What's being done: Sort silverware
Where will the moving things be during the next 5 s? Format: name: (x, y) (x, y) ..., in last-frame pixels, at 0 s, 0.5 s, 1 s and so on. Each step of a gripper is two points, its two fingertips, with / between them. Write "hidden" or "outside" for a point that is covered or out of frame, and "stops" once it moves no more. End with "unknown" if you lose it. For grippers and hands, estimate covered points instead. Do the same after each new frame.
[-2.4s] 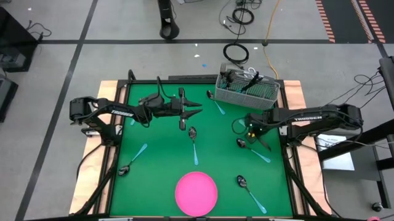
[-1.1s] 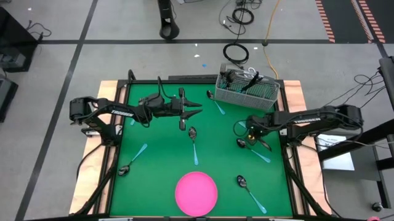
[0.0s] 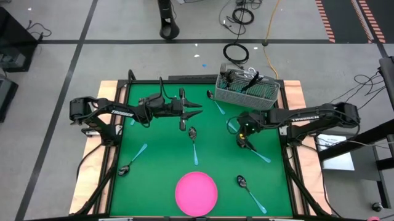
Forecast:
robot's right gripper: (239, 130)/(240, 130) (236, 133)/(238, 130) (237, 134)/(237, 133) (234, 129)/(234, 129) (232, 132)/(232, 131) (232, 139)/(234, 135) (233, 137)/(233, 137) (232, 128)/(232, 128) (232, 136)/(233, 133) stops

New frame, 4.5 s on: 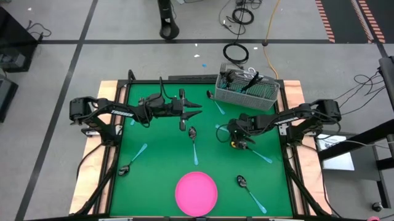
teal-handled knife: (236, 134) (236, 135) (231, 132) (230, 130) (229, 130) (229, 130) (229, 130) (229, 130) (230, 129) (230, 130) (231, 131)
robot's left gripper: (202, 107)/(203, 111) (202, 107)/(203, 111) (202, 107)/(203, 111) (206, 108)/(206, 112) (224, 124)/(223, 127) (228, 127)/(227, 130) (226, 126)/(226, 129) (224, 127)/(223, 130) (223, 128)/(223, 129) (224, 129)/(224, 129) (230, 128)/(229, 131)
robot's right gripper: (233, 137)/(234, 134) (233, 134)/(233, 134) (230, 129)/(230, 129) (234, 128)/(234, 127) (241, 123)/(242, 121) stops

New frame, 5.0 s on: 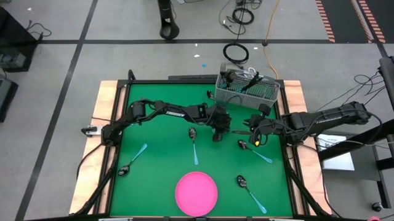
teal-handled knife: (231, 131) (231, 131) (231, 131) (231, 131) (231, 131) (232, 128) (236, 119) (238, 106) (239, 109) (241, 116) (242, 122)
robot's left gripper: (230, 128)/(229, 131) (234, 128)/(233, 133) (232, 128)/(232, 134) (231, 130)/(231, 133) (232, 130)/(232, 131) (233, 127)/(233, 128) (234, 120)/(234, 121) (234, 105)/(234, 106) (237, 103)/(237, 105) (236, 113)/(235, 115) (236, 123)/(235, 124)
robot's right gripper: (243, 123)/(244, 121) (243, 123)/(244, 121) (243, 123)/(244, 121) (243, 123)/(243, 121) (243, 123)/(244, 121) (243, 123)/(244, 121) (246, 122)/(247, 120) (253, 117)/(254, 115) (248, 125)/(248, 123) (248, 121)/(250, 114) (253, 133)/(253, 120)

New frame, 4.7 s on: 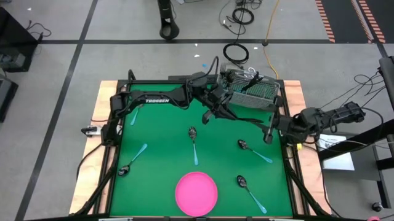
teal-handled knife: (242, 119) (242, 124) (241, 128) (241, 127) (241, 116) (239, 111) (238, 107) (238, 102) (238, 89) (240, 79) (242, 81)
robot's left gripper: (236, 118)/(235, 119) (237, 125)/(236, 126) (237, 126)/(236, 128) (236, 128)/(234, 130) (236, 113)/(231, 119) (238, 114)/(234, 122) (238, 113)/(236, 117) (237, 113)/(237, 113) (242, 92)/(242, 92) (245, 75)/(245, 75) (246, 79)/(246, 79)
robot's right gripper: (249, 121)/(252, 110) (253, 133)/(254, 120) (248, 139)/(247, 129) (245, 131)/(245, 131) (243, 116)/(243, 116) (236, 110)/(236, 110) (235, 106)/(235, 106) (238, 106)/(239, 102) (252, 105)/(254, 100) (248, 108)/(250, 103) (248, 110)/(250, 105)

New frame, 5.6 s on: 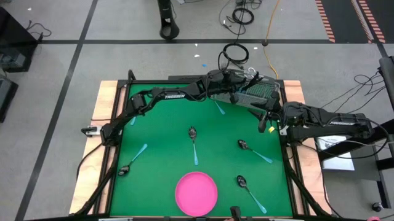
robot's left gripper: (244, 82)/(244, 84) (242, 82)/(243, 85) (226, 87)/(226, 90) (183, 105)/(184, 108) (151, 134)/(152, 136) (134, 152)/(136, 154) (134, 158)/(136, 161) (131, 157)/(135, 162) (130, 159)/(134, 164) (136, 163)/(136, 163) (179, 140)/(179, 140)
robot's right gripper: (248, 109)/(250, 104) (248, 110)/(250, 105) (247, 111)/(249, 106) (244, 114)/(246, 109) (236, 123)/(238, 118) (233, 133)/(234, 127) (230, 134)/(231, 129) (230, 134)/(231, 129) (230, 138)/(231, 132) (230, 140)/(230, 134) (231, 141)/(231, 135)

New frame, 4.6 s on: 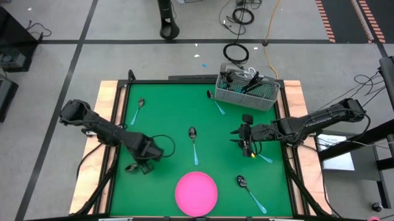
teal-handled spoon: (140, 158) hidden hidden (235, 78) (247, 79) (254, 76) (253, 71) (248, 63) (236, 79) (222, 113) (225, 116)
robot's left gripper: (141, 162)/(141, 162) (189, 131)/(189, 131) (216, 91)/(216, 91) (236, 75)/(236, 75) (248, 77)/(248, 77) (255, 74)/(255, 74) (254, 68)/(254, 68) (249, 59)/(249, 59) (235, 80)/(235, 80) (221, 117)/(221, 117) (225, 123)/(225, 123)
robot's right gripper: (230, 140)/(230, 134) (232, 142)/(232, 136) (239, 144)/(239, 139) (240, 143)/(241, 138) (242, 135)/(243, 131) (245, 132)/(245, 128) (246, 132)/(246, 127) (247, 138)/(246, 132) (248, 141)/(247, 135) (237, 131)/(237, 126) (229, 117)/(228, 116)

